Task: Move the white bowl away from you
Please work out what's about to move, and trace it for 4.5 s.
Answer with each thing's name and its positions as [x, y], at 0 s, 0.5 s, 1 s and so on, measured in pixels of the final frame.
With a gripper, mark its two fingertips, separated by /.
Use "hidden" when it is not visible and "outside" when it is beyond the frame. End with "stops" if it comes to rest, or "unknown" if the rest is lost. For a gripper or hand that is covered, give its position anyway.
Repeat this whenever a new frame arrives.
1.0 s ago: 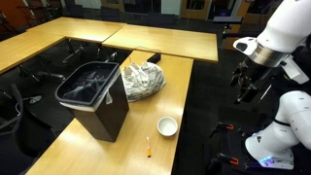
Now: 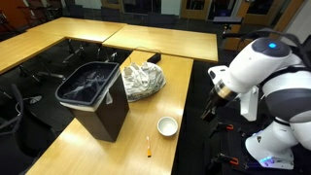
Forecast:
gripper: [208, 102]/[203, 118] [188, 115]/[182, 129] [177, 124]/[172, 138] [170, 129]/[166, 141] [169, 133]/[167, 137] [164, 132]/[164, 133] [152, 129]/[152, 130] [147, 132]/[146, 134] [145, 127]/[141, 135] unknown

